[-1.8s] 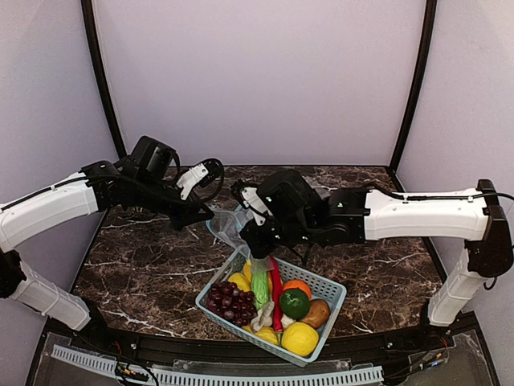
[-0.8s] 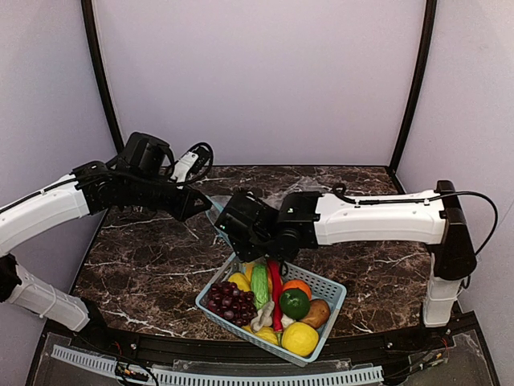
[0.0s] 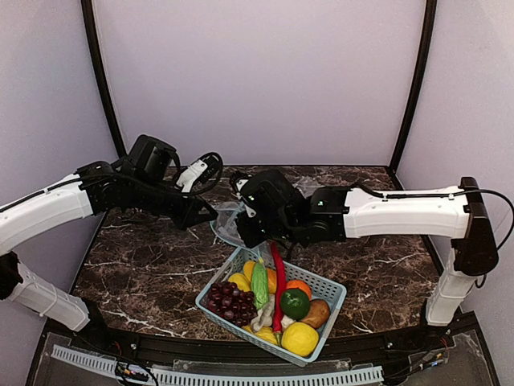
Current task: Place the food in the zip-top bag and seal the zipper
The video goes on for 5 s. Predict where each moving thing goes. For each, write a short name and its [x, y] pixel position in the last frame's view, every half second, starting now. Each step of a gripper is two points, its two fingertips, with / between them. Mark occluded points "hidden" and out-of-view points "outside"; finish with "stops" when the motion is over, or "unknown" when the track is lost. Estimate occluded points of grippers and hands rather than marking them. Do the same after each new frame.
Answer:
clear zip-top bag with blue zipper: [243, 230] [244, 235] [245, 238] [243, 244] [238, 236] [229, 234] [228, 242] [230, 243] [231, 244] stops
dark green avocado: [294, 303] [294, 303] [294, 303] [294, 303] [294, 303] [294, 303] [294, 303] [294, 303] [295, 293] [264, 242] [232, 247]
robot's left gripper: [216, 216]/[216, 216] [213, 210]/[221, 218] [214, 208]/[223, 220] [217, 212]/[220, 217] [214, 217]/[215, 217] [208, 205]/[209, 205] [209, 218]/[210, 218] [212, 221]/[213, 221] [217, 224]/[217, 224] stops
robot's right gripper: [239, 223]/[246, 218] [236, 231]/[237, 230] [232, 235]/[232, 235] [227, 241]/[228, 240] [238, 228]/[240, 226] [236, 231]/[265, 212] [278, 295]/[307, 277] [278, 306]/[303, 290] [284, 293]/[304, 281] [243, 241]/[264, 228] [206, 247]/[224, 227]

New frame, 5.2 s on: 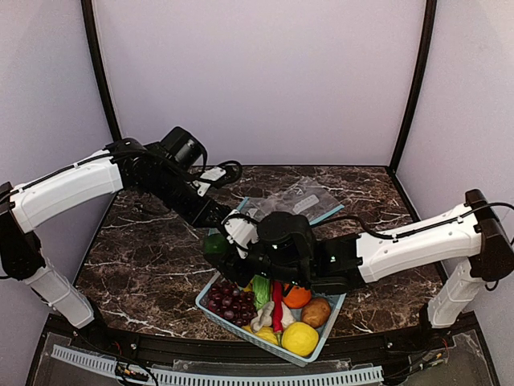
clear zip-top bag with blue zipper: [233, 247] [234, 245] [235, 241] [234, 238] [234, 236] stops
dark green avocado: [218, 249] [229, 240] [231, 241] [235, 243] [236, 241] [237, 240] [235, 242] stops
robot's right gripper: [205, 257]/[222, 237] [217, 243]/[237, 229] [221, 240]/[240, 229] [229, 243]/[248, 233] [227, 244]/[256, 230] [227, 243]/[251, 231] [260, 247]/[284, 232] [296, 305]/[318, 290] [296, 309]/[322, 295] [285, 295]/[310, 284] [283, 295]/[307, 285]

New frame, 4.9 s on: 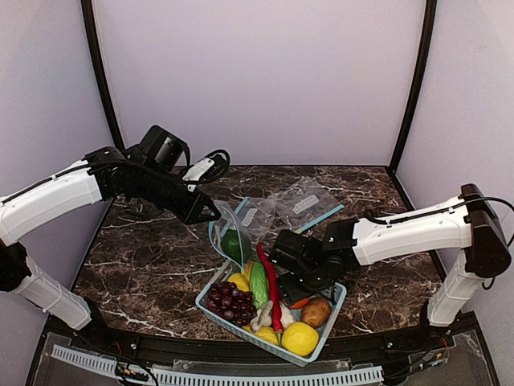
clear zip-top bag with blue zipper: [231, 235] [235, 235] [254, 238] [265, 257] [264, 260] [264, 259] [265, 258] [266, 257] [265, 256] [262, 256] [259, 254]
dark green avocado: [235, 244] [239, 244] [258, 243] [270, 266] [271, 268] [271, 268] [274, 267] [278, 266] [277, 265] [273, 267] [269, 265]
orange: [296, 294] [299, 288] [311, 261] [320, 231] [257, 252] [255, 250] [259, 248] [258, 247] [255, 245] stops
robot's left gripper: [219, 217]/[219, 217] [219, 215]/[220, 215] [236, 203]/[236, 203] [253, 234]/[254, 234] [249, 238]/[249, 238] [247, 238]/[247, 238] [247, 240]/[247, 240] [246, 241]/[246, 241] [241, 237]/[241, 237] stops
robot's right gripper: [282, 295]/[307, 285] [286, 293]/[307, 285] [299, 262]/[321, 255] [317, 231]/[333, 226] [252, 257]/[268, 244] [248, 254]/[269, 243] [254, 252]/[276, 242] [249, 250]/[271, 242] [246, 248]/[276, 236] [254, 245]/[268, 239] [252, 245]/[265, 240]

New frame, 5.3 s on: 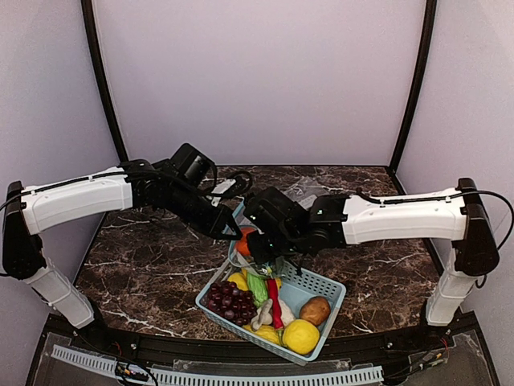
clear zip-top bag with blue zipper: [256, 253] [250, 248] [242, 241] [230, 232] [225, 230] [223, 230] [224, 230] [224, 234] [233, 242] [244, 250] [251, 255]
dark green avocado: [266, 263] [261, 258] [255, 252] [244, 243] [240, 240] [239, 240] [239, 240] [238, 245] [244, 254] [255, 261] [262, 266]
orange: [249, 242] [245, 238] [236, 231] [221, 222] [215, 222] [214, 223] [215, 223] [215, 225] [223, 233] [234, 241] [242, 247]
light green bitter gourd: [256, 285] [256, 284] [257, 284] [257, 284] [257, 284] [258, 284] [261, 284] [271, 275] [286, 250] [277, 233] [246, 231]
robot's left gripper: [240, 237]/[240, 237] [238, 236]/[239, 236] [223, 226]/[223, 226] [203, 215]/[203, 215] [199, 219]/[199, 219] [199, 219]/[200, 219] [200, 220]/[201, 220] [200, 221]/[201, 221] [210, 230]/[210, 230] [233, 244]/[233, 244] [233, 243]/[234, 243]
robot's right gripper: [250, 247]/[263, 242] [248, 245]/[262, 240] [265, 236]/[289, 226] [273, 280]/[294, 273] [246, 280]/[265, 274] [246, 282]/[266, 275] [249, 282]/[265, 276] [266, 272]/[280, 269] [280, 248]/[293, 246] [280, 218]/[292, 213] [240, 232]/[250, 223]

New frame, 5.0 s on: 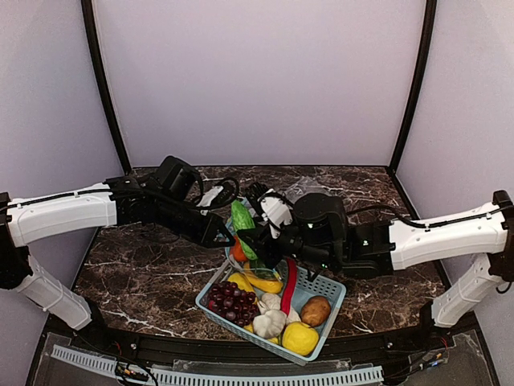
clear zip-top bag with blue zipper: [251, 256] [250, 253] [248, 251] [245, 250] [242, 247] [241, 244] [241, 244] [243, 249] [246, 255] [250, 260] [251, 262]
dark green avocado: [263, 266] [262, 264] hidden hidden [251, 255] [251, 255] [251, 255] [257, 263] [262, 274] [264, 279] [265, 279]
orange: [243, 248] [241, 246] [238, 244] [236, 243] [233, 239] [230, 237] [230, 236] [232, 246] [233, 254] stops
light green bitter gourd: [244, 231] [245, 241] [243, 249] [242, 251] [241, 246] [241, 243] [241, 244] [241, 244] [244, 248] [248, 253] [250, 254]
robot's left gripper: [233, 243]/[233, 243] [230, 239]/[231, 239] [225, 234]/[226, 234] [223, 234]/[224, 234] [222, 232]/[222, 232] [220, 229]/[220, 229] [219, 229]/[220, 229] [214, 218]/[216, 219] [196, 211]/[208, 224] [237, 230]/[238, 260] [253, 244]/[252, 266]
robot's right gripper: [238, 233]/[249, 223] [239, 248]/[249, 237] [242, 260]/[250, 248] [237, 260]/[245, 250] [243, 264]/[260, 247] [260, 267]/[277, 249] [262, 270]/[269, 262] [265, 258]/[266, 257] [269, 280]/[270, 279] stops

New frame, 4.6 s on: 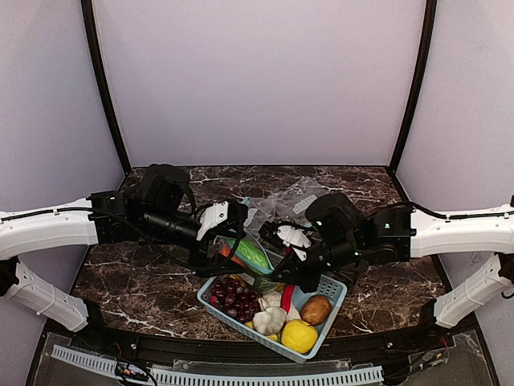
dark green avocado: [265, 279] [265, 279] [265, 279] [264, 278] [265, 275] [265, 272] stops
robot's left gripper: [244, 235]/[244, 269] [255, 250]/[253, 270] [253, 255]/[252, 271] [251, 264]/[251, 264] [250, 257]/[250, 257] [251, 255]/[251, 255] [250, 256]/[250, 256] [250, 255]/[250, 258] [266, 227]/[265, 256] [279, 251]/[276, 266] [279, 255]/[278, 264]
robot's right gripper: [272, 278]/[273, 276] [272, 277]/[273, 276] [272, 276]/[273, 275] [272, 278]/[276, 270] [288, 272]/[296, 260] [282, 272]/[288, 264] [281, 267]/[286, 260] [282, 263]/[282, 263] stops

